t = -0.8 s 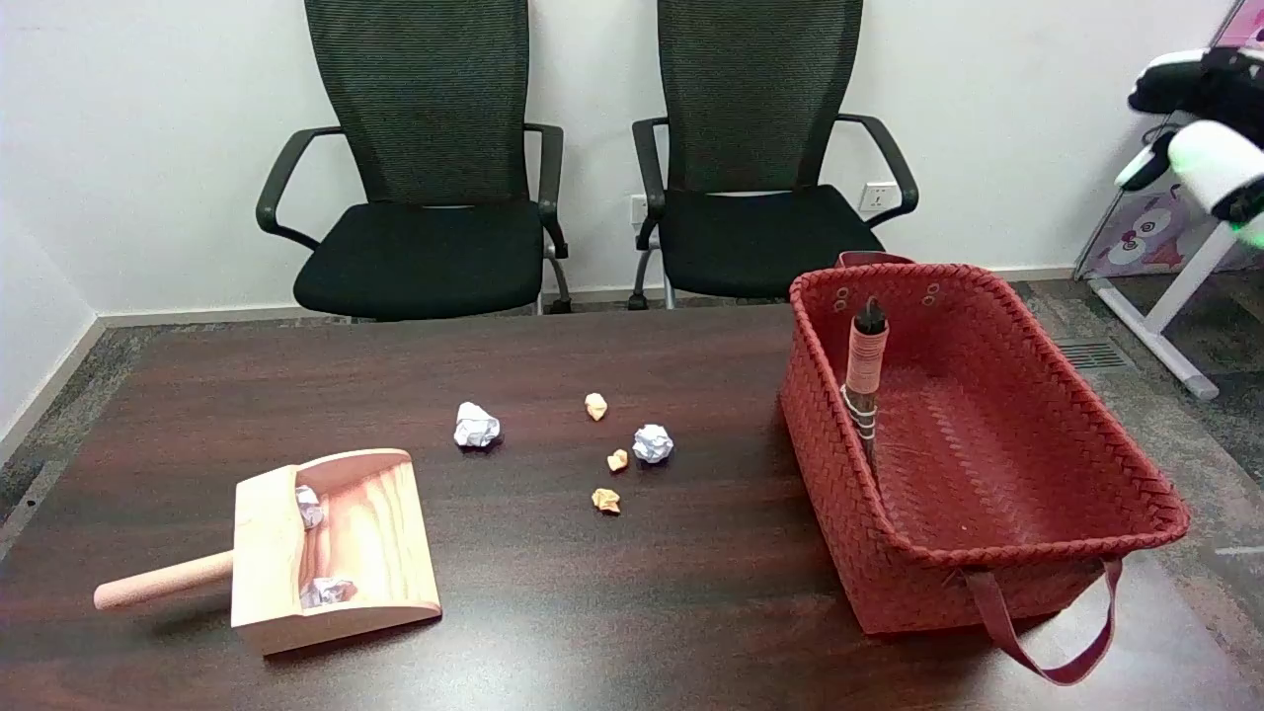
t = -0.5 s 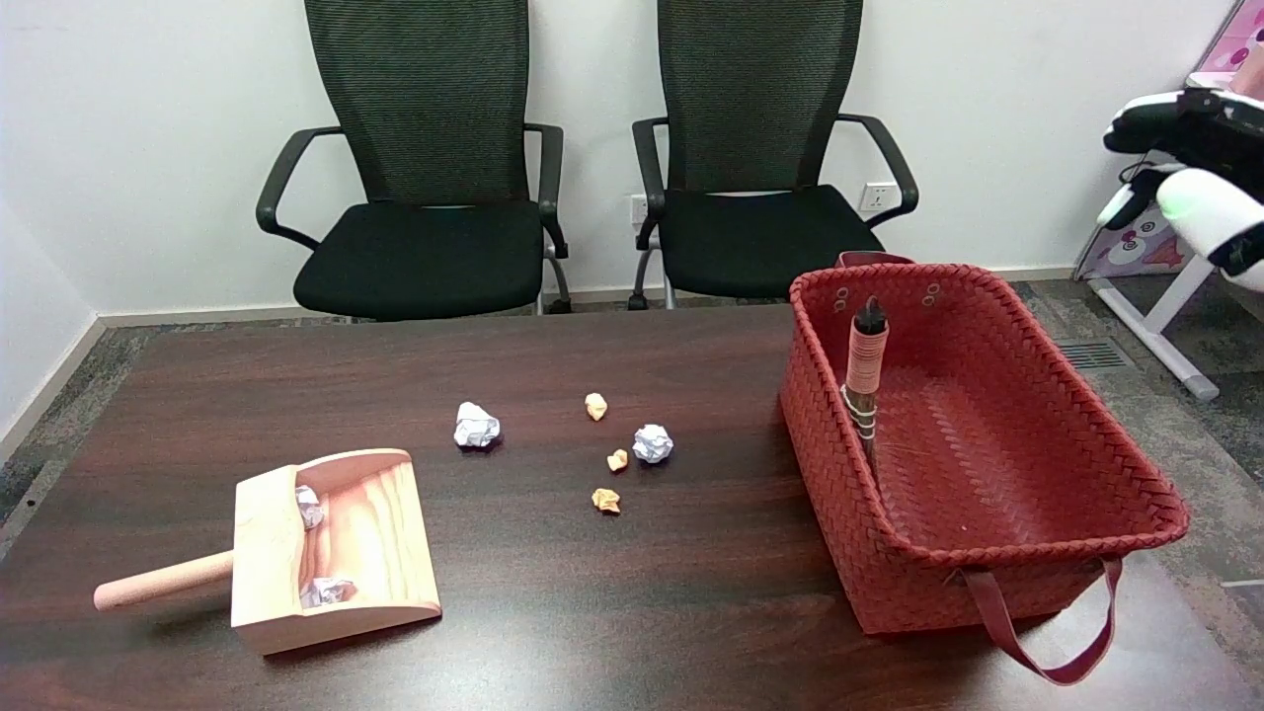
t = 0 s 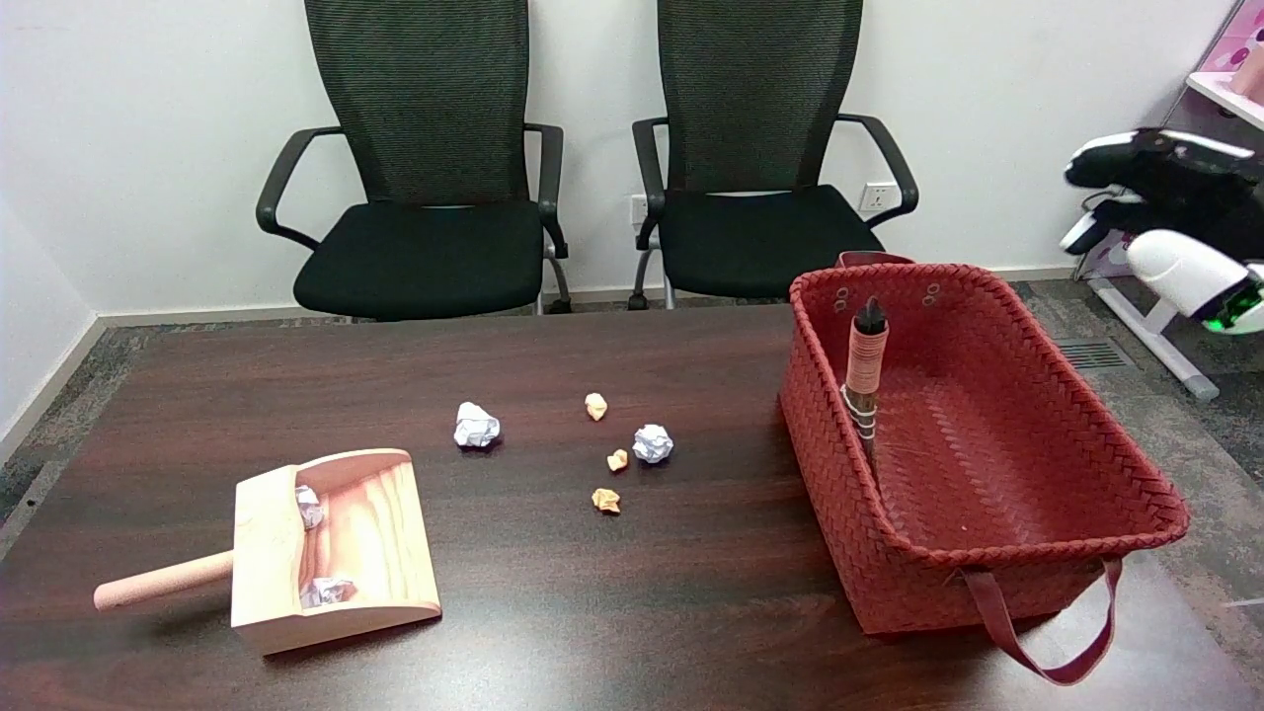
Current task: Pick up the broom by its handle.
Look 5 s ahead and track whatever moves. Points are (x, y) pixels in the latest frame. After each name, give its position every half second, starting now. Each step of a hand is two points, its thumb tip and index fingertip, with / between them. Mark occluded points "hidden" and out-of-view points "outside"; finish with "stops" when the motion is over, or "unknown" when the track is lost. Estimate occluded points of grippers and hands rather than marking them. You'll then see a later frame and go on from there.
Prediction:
small broom with pink handle: (867, 423) (867, 423) (862, 419) (857, 416) (853, 413) (848, 410) (847, 409) (859, 415) (868, 416) (871, 409) (879, 375)
red woven basket: (966, 448) (966, 448) (961, 446) (956, 443) (951, 440) stops
black and white robot hand: (1134, 251)/(1070, 174) (1072, 328)/(993, 176) (1001, 354)/(928, 200) (929, 381)/(862, 224) (881, 388)/(822, 237) (848, 383)/(800, 243) (823, 381)/(783, 251) (798, 374)/(766, 294) (785, 357)/(780, 320) (780, 336)/(808, 316) (794, 290)/(822, 282)

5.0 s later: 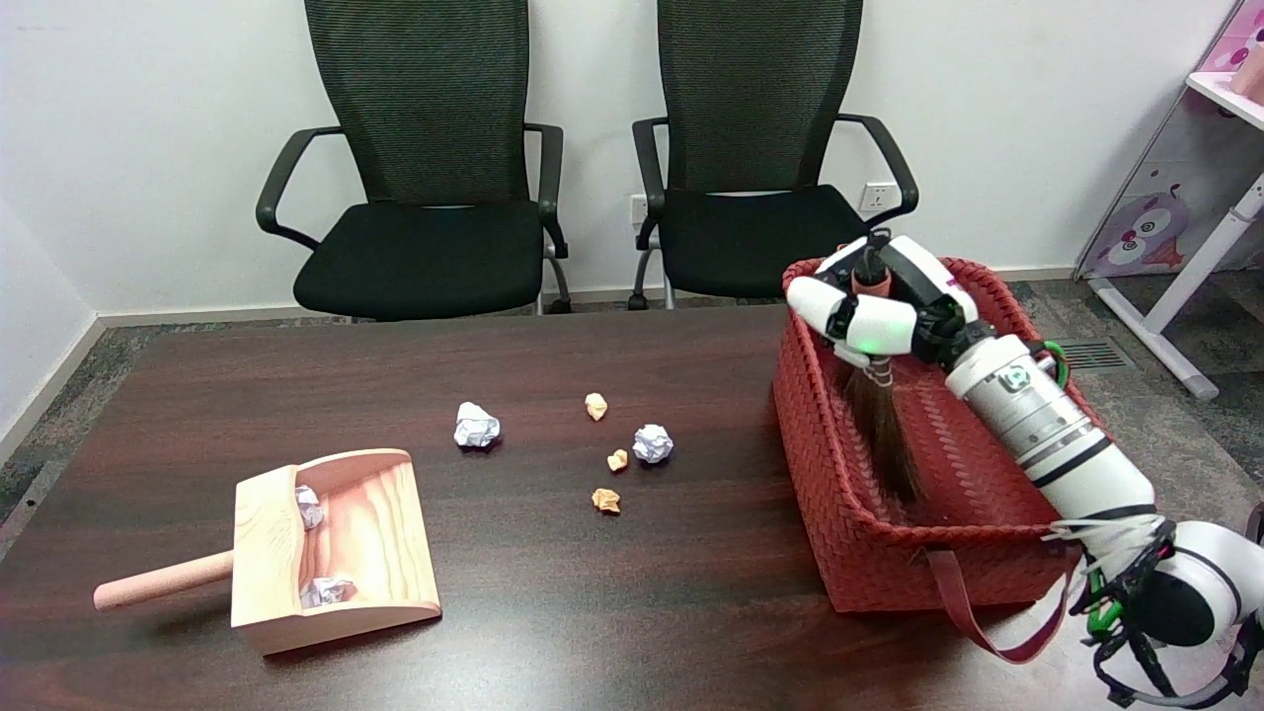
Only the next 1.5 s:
small broom with pink handle: (879, 375) (903, 312) (905, 226) (901, 166)
black and white robot hand: (794, 290)/(822, 282) (824, 211)/(851, 209) (841, 97)/(868, 96) (845, 18)/(871, 20)

